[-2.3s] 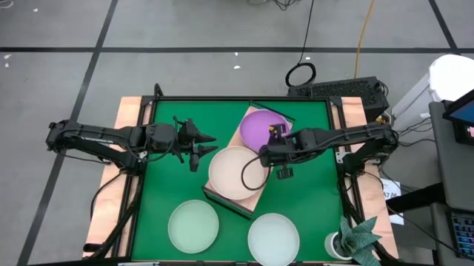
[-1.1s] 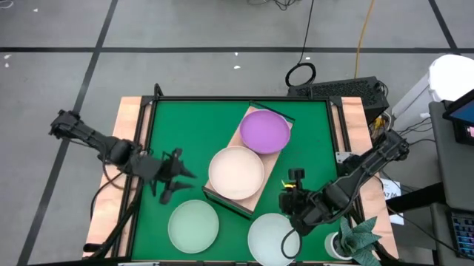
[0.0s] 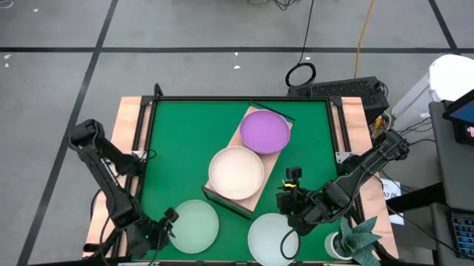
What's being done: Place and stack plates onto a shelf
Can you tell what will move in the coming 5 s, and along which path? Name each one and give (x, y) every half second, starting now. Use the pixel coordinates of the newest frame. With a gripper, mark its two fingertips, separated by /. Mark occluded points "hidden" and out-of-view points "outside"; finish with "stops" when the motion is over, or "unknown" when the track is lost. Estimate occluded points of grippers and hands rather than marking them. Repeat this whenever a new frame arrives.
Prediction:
light green plate: (193, 226) (193, 226) (193, 226) (196, 224) (201, 230) (212, 229) (228, 205) (239, 179) (238, 174) stops
robot's left gripper: (174, 238)/(167, 245) (173, 238)/(167, 244) (175, 236)/(170, 240) (176, 236)/(175, 237) (177, 239)/(176, 240) (185, 244)/(185, 244) (205, 216)/(205, 216) (218, 191)/(218, 191) (217, 188)/(216, 189) (218, 184)/(217, 186) (220, 181)/(216, 188)
robot's right gripper: (276, 194)/(276, 188) (276, 194)/(275, 188) (276, 194)/(275, 188) (276, 194)/(275, 188) (276, 194)/(275, 188) (276, 194)/(275, 188) (279, 191)/(279, 186) (280, 190)/(280, 185) (286, 187)/(287, 182) stops

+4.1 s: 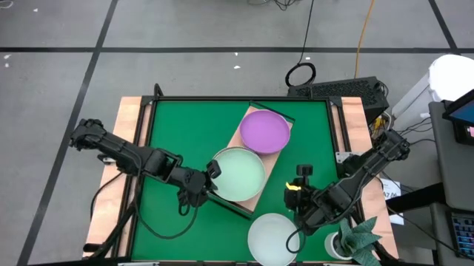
white plate: (273, 240) (273, 240) (273, 240) (273, 240) (273, 240) (273, 240) (273, 240) (273, 240) (276, 236) (278, 232) (282, 222)
robot's left gripper: (217, 188)/(215, 189) (218, 184)/(217, 186) (222, 181)/(218, 189) (223, 188)/(219, 198) stops
robot's right gripper: (287, 188)/(287, 183) (287, 189)/(287, 183) (285, 191)/(285, 185) (286, 213)/(286, 207) (290, 244)/(289, 238) (289, 249)/(288, 243) (291, 265)/(288, 259) outside/(292, 264) (295, 260)/(292, 255) (291, 254)/(291, 254) (295, 249)/(295, 249)

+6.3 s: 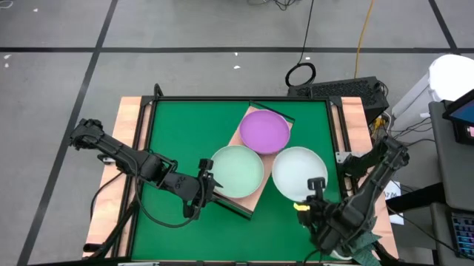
white plate: (300, 174) (284, 153) (278, 129) (266, 117) (264, 122) stops
robot's left gripper: (222, 187)/(219, 198) (222, 187)/(219, 198) (223, 181)/(221, 192) (224, 174)/(223, 185) (223, 174)/(222, 185) (223, 174)/(222, 185) (220, 165)/(220, 176) (223, 162)/(223, 174) (202, 150)/(202, 161) (186, 153)/(186, 153) (185, 153)/(185, 153)
robot's right gripper: (304, 201)/(304, 201) (289, 180)/(289, 180) (284, 156)/(284, 156) (272, 142)/(272, 142) (270, 144)/(270, 144) (269, 146)/(268, 141) (274, 146)/(274, 140) (285, 153)/(285, 151) (289, 153)/(289, 153) stops

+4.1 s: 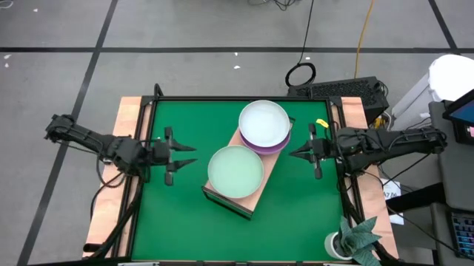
robot's left gripper: (197, 150)/(198, 160) (185, 153)/(185, 153) (186, 152)/(186, 153) (187, 154)/(187, 154) (190, 158)/(190, 158) (190, 159)/(190, 159) (190, 164)/(190, 164) (188, 166)/(188, 166) (186, 166)/(186, 166) (183, 166)/(183, 166) (183, 163)/(183, 164)
robot's right gripper: (289, 154)/(289, 154) (287, 151)/(287, 151) (289, 153)/(289, 153) (288, 160)/(288, 160) (289, 161)/(289, 161) (288, 163)/(288, 163) (288, 164)/(288, 164) (288, 163)/(288, 163) (290, 162)/(290, 162) stops

